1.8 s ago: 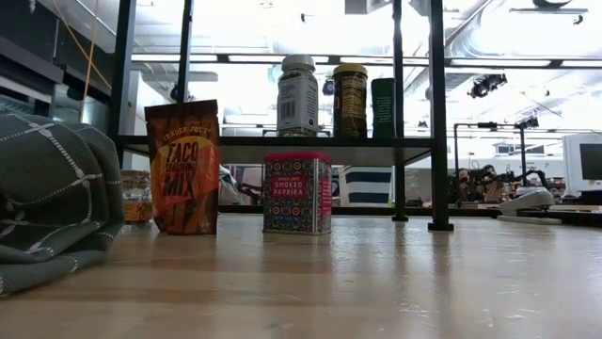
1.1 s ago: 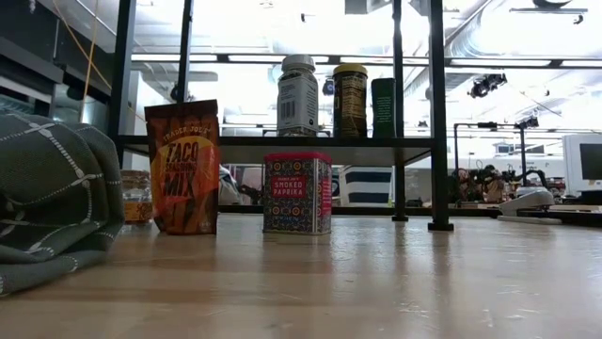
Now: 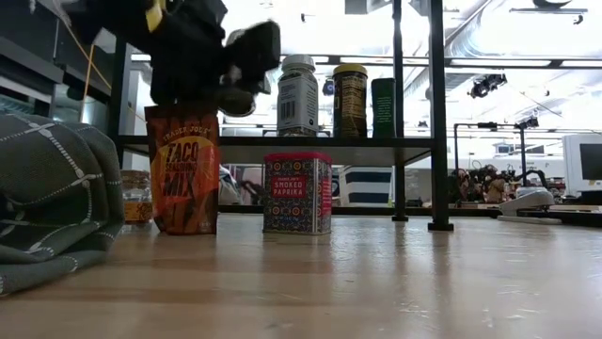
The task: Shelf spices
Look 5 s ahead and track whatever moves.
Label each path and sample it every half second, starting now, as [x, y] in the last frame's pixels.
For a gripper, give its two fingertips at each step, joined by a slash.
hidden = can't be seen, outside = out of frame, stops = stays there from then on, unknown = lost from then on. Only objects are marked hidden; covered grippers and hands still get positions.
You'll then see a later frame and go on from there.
gold-lidded spice jar: [239, 73] [231, 96] [239, 93] stops
smoked paprika tin: [297, 193] [297, 193] [297, 193] [297, 193] [297, 193] [297, 193] [297, 193] [297, 193] [297, 193] [298, 193] [311, 192]
robot's left gripper: [239, 101]/[269, 91] [229, 124]/[259, 115] [238, 116]/[277, 95] [230, 49]/[263, 24] outside [102, 40]/outside [106, 105]/[46, 45] [79, 67]/outside [61, 61]/outside [29, 80]/outside [39, 83]/outside
robot's right gripper: outside outside outside outside outside outside [308, 102]/[343, 115] [293, 131]/[320, 139] [284, 145]/[317, 153] [283, 169]/[314, 170] [293, 190]/[316, 188]

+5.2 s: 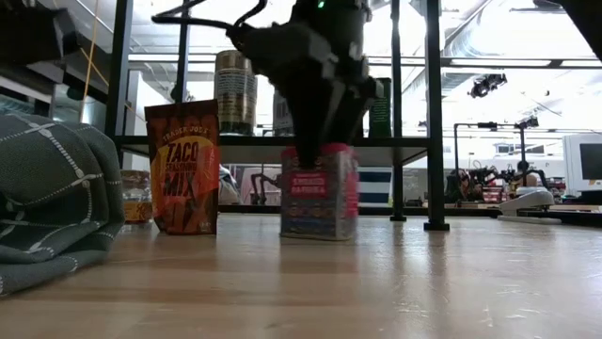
gold-lidded spice jar: [236, 92] [236, 92] [236, 92] [236, 92] [236, 92] [236, 92] [236, 92] [241, 93] [237, 94] [227, 95] [223, 95]
smoked paprika tin: [319, 192] hidden hidden hidden hidden [170, 51] [185, 100] [189, 103] [182, 106] [172, 107] [168, 107]
black metal shelf rack: [277, 115] [277, 115] [277, 115] [277, 115] [277, 115] [277, 115] [277, 115] [275, 115] [268, 115] [260, 115] [257, 115]
white-lidded spice bottle: [293, 96] [293, 96] [293, 96] [293, 96] [293, 96] [293, 96] [293, 96] [291, 96] [283, 96] [272, 96] [268, 96]
yellow-lidded spice jar: [346, 101] [346, 101] [346, 101] [346, 101] [346, 101] [346, 101] [346, 101] [345, 101] [337, 100] [326, 100] [323, 100]
green spice box: [380, 107] [380, 107] [380, 107] [380, 107] [380, 107] [380, 107] [380, 107] [378, 107] [370, 107] [359, 106] [355, 105]
robot's left gripper: [48, 51]/outside outside outside outside outside [172, 74]/[188, 65] [184, 108]/[204, 102] [178, 120]/[215, 111] [174, 99]/[218, 84] [169, 44]/[208, 23] [160, 8]/outside
robot's right gripper: [312, 169]/[331, 168] outside outside outside outside outside outside outside outside outside outside

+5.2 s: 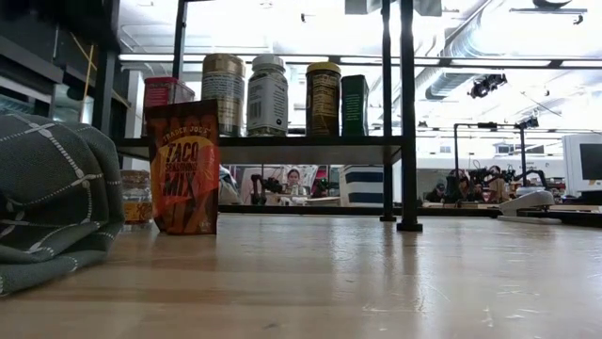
smoked paprika tin: [168, 107] [176, 108] [188, 109] stops
small glass spice jar: [135, 198] [135, 198] [135, 198] [135, 198] [135, 198] [135, 198] [135, 198] [135, 198] [135, 198] [135, 198] [130, 88]
robot's left gripper: [124, 58]/[125, 57] [153, 93]/[153, 93] [173, 92]/[173, 92] [120, 25]/[121, 21] [125, 50]/[98, 17] [120, 103]/[78, 75] [144, 125]/[95, 117] [142, 177]/[104, 176] [155, 183]/[125, 187] [148, 194]/[132, 199] [137, 86]/[141, 77]

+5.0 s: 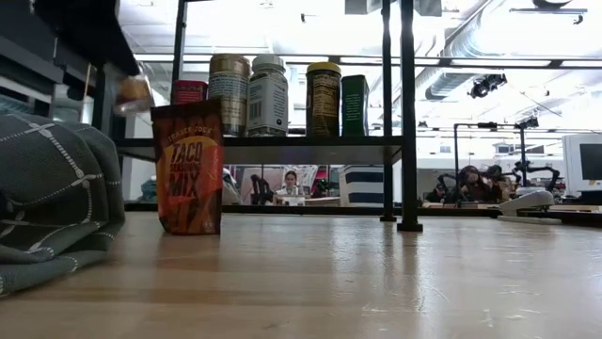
gold-lidded spice jar: [229, 95] [229, 96] [235, 101] [235, 101] [243, 102] stops
smoked paprika tin: [190, 109] [192, 110] [200, 115] [201, 116] [211, 117] stops
small glass spice jar: [130, 88] [140, 98] [164, 106] [176, 123] hidden hidden hidden hidden hidden hidden [183, 127]
taco seasoning pouch: [188, 168] [188, 168] [188, 168] [188, 168] [188, 168] [188, 168] [188, 168] [188, 168] [188, 168] [172, 165] [137, 108]
robot's left gripper: [137, 86]/[141, 77] [145, 97]/[158, 94] [164, 103]/[178, 100] [169, 108]/[187, 105] [175, 113]/[198, 109] [173, 103]/[195, 98] [134, 40]/[131, 9] [175, 37]/[149, 10] [198, 78]/[173, 65] [168, 152]/[161, 152] [109, 94]/[110, 94]

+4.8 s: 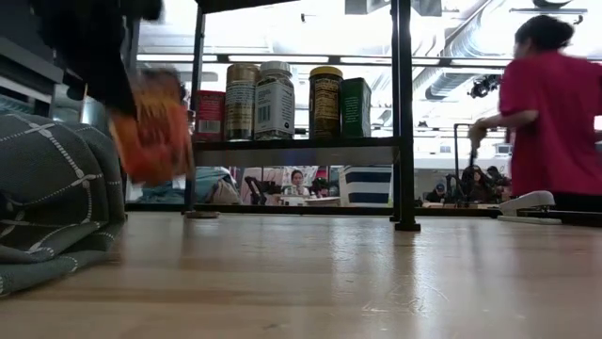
gold-lidded spice jar: [243, 102] [243, 102] [243, 102] [243, 103] [249, 105] [254, 106] stops
smoked paprika tin: [211, 117] [211, 117] [211, 117] [212, 117] [218, 119] [224, 121] stops
small glass spice jar: [183, 127] [183, 127] [183, 127] [185, 128] [193, 129] [199, 131] stops
taco seasoning pouch: [147, 126] [121, 81] [140, 80] [149, 100] [161, 110] [170, 111] hidden hidden hidden hidden hidden
robot's left gripper: [135, 116]/[135, 116] [114, 70]/[114, 70] [134, 72]/[134, 72] [148, 95]/[148, 95] [159, 95]/[161, 95] [168, 90]/[178, 89] [169, 66]/[182, 57] [158, 45]/[169, 32] [150, 37]/[158, 21] [143, 31]/[149, 13] [144, 29]/[148, 11]

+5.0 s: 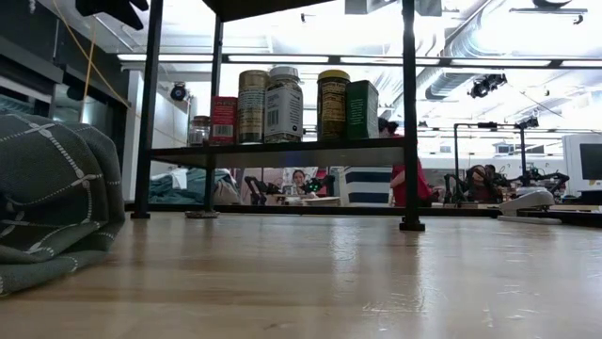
robot's left gripper: [144, 29]/[148, 11] [144, 28]/[149, 11] [145, 28]/[149, 10] [145, 28]/[149, 10] [145, 28]/[149, 10] [144, 27]/[148, 9] [142, 26]/[145, 7] [139, 25]/[141, 4] [135, 25]/[135, 3] [126, 25]/[122, 1] [84, 26]/outside

